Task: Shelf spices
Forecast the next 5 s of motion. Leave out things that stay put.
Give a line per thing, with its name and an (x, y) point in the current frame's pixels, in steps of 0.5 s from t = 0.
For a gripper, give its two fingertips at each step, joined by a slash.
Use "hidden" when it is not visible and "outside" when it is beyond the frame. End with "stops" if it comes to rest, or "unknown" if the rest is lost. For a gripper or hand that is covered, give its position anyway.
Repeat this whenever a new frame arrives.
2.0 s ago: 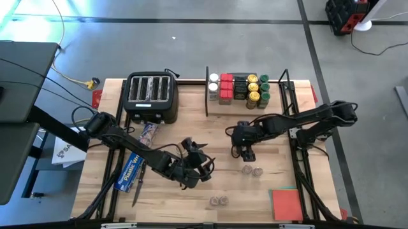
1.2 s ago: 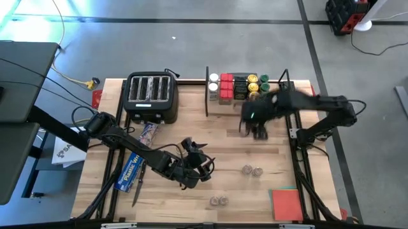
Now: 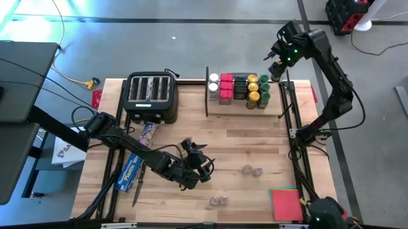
robot's right gripper: (274, 71)/(281, 64) (274, 80)/(281, 74) (270, 85)/(277, 79) (268, 87)/(274, 80) (267, 87)/(274, 79) (268, 88)/(275, 80) (268, 87)/(274, 79) (268, 88)/(275, 80) (268, 88)/(274, 80) (269, 91)/(274, 83) (271, 93)/(275, 84)

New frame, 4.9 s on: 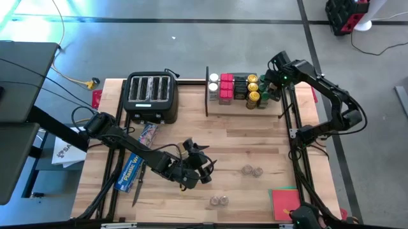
robot's right gripper: (271, 93)/(274, 83) (271, 95)/(275, 85) (271, 91)/(276, 81) (272, 94)/(276, 83) (272, 90)/(277, 78) (276, 83)/(282, 73) (277, 83)/(278, 82) stops

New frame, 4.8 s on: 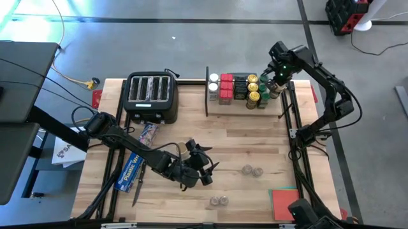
tan-lidded spice jar: (182, 149) (182, 149) (182, 149) (182, 149) (182, 149) (182, 149) (191, 152) (215, 160) (239, 167) (239, 168) hidden
robot's left gripper: (213, 148)/(219, 162) (213, 148)/(219, 162) (213, 148)/(219, 162) (213, 148)/(219, 162) (213, 154)/(219, 169) (168, 165)/(176, 177) (166, 155)/(169, 158) (198, 165)/(198, 165) stops
robot's right gripper: (278, 85)/(278, 85) (278, 86)/(278, 86) (275, 83)/(275, 83) (275, 80)/(275, 80) (273, 75)/(273, 75) (239, 108)/(239, 108) (233, 142)/(233, 142) (230, 148)/(230, 148) (229, 160)/(229, 159) (244, 173)/(237, 163) (248, 173)/(234, 168)

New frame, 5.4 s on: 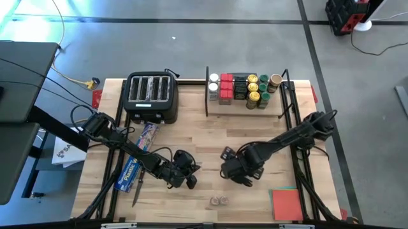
robot's left gripper: (200, 167)/(200, 167) (200, 167)/(200, 167) (200, 167)/(200, 167) (200, 167)/(200, 167) (200, 166)/(200, 166) (200, 166)/(200, 166) (202, 170)/(202, 170) (216, 167)/(216, 167) (218, 160)/(218, 160) (217, 171)/(217, 171) (220, 158)/(220, 158)
robot's right gripper: (243, 168)/(231, 161) (237, 166)/(231, 155) (237, 169)/(233, 158) (237, 173)/(231, 161) (238, 175)/(232, 163) (234, 168)/(227, 155) (238, 167)/(230, 154) (237, 172)/(231, 159) (242, 176)/(237, 162) (233, 170)/(229, 155) (235, 174)/(231, 159)

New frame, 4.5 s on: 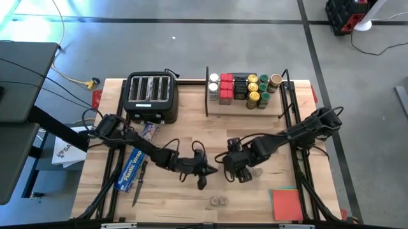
robot's left gripper: (217, 171)/(217, 171) (220, 158)/(220, 158) (214, 161)/(214, 161) stops
robot's right gripper: (233, 170)/(229, 155) (235, 174)/(231, 159) (233, 176)/(225, 162) (231, 172)/(223, 159) (230, 172)/(222, 160) (234, 167)/(229, 156) (262, 127)/(261, 115) (271, 108)/(273, 97) (274, 105)/(277, 94) (274, 103)/(278, 93) (272, 99)/(277, 89)

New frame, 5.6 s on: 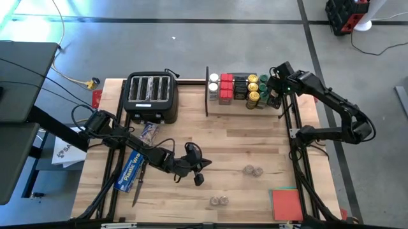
robot's right gripper: (270, 99)/(275, 88) (271, 95)/(277, 84) (270, 100)/(278, 88) (255, 144)/(258, 129) (249, 172)/(251, 158) (246, 177)/(247, 163) (245, 176)/(246, 166) (237, 158)/(238, 151) (231, 119)/(234, 113) (233, 105)/(236, 100) (232, 105)/(236, 97)

